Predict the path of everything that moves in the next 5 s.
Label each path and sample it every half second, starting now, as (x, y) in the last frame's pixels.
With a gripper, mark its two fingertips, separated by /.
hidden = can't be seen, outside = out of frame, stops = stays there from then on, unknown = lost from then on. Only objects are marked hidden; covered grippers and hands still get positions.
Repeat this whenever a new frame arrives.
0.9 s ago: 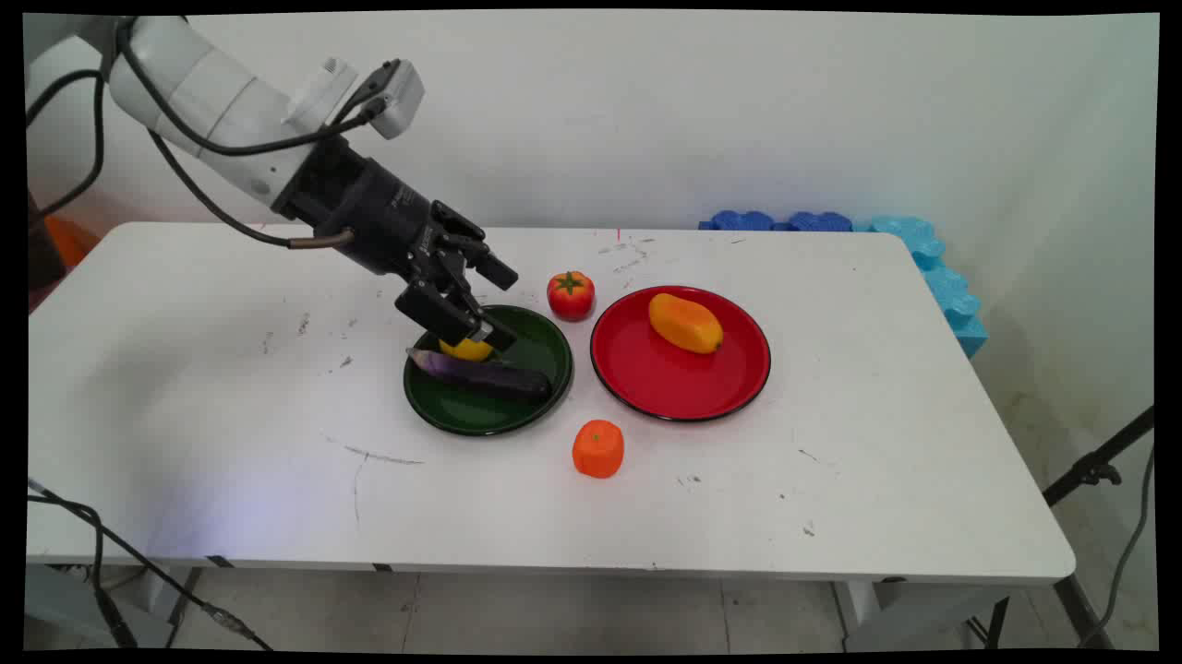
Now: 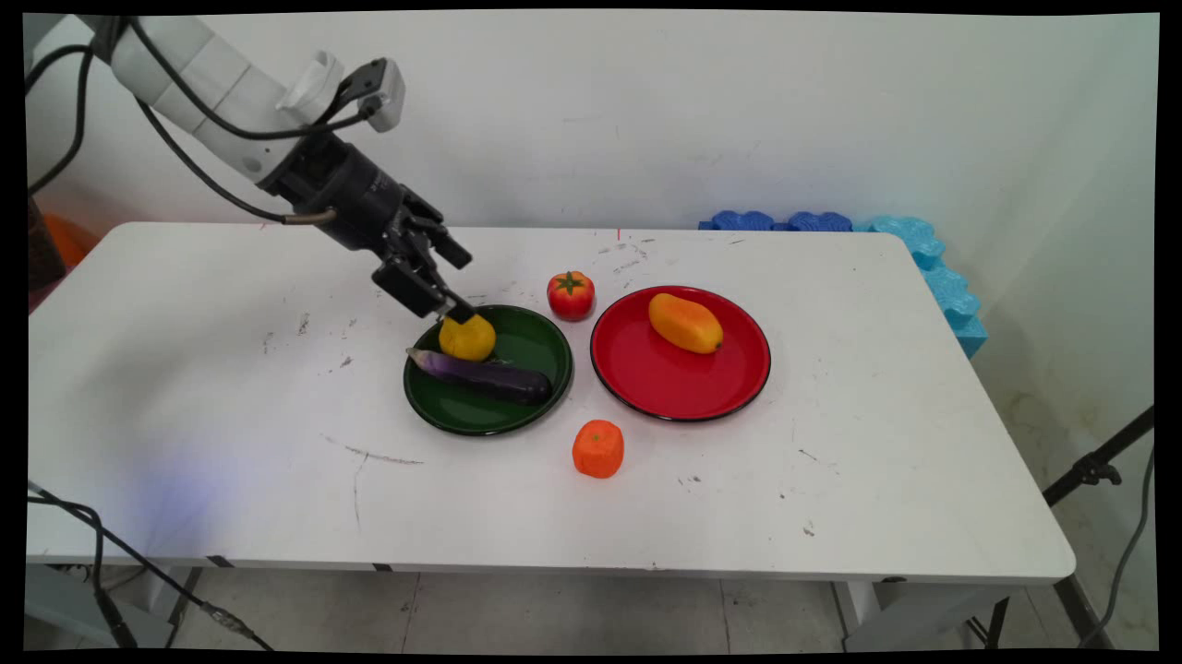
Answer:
purple eggplant: (484, 376) (484, 376) (484, 376) (484, 376) (483, 377) (483, 380) (480, 358) (497, 348) (536, 390) (563, 436) (580, 475)
black robot gripper: (467, 317)/(467, 262) (444, 347)/(456, 287) (462, 384)/(484, 325) (477, 399)/(500, 341) (487, 406)/(507, 357) (490, 402)/(502, 369) (499, 376)/(509, 348) (527, 363)/(535, 335) (568, 401)/(576, 374) (594, 449)/(600, 420) (608, 489)/(612, 460)

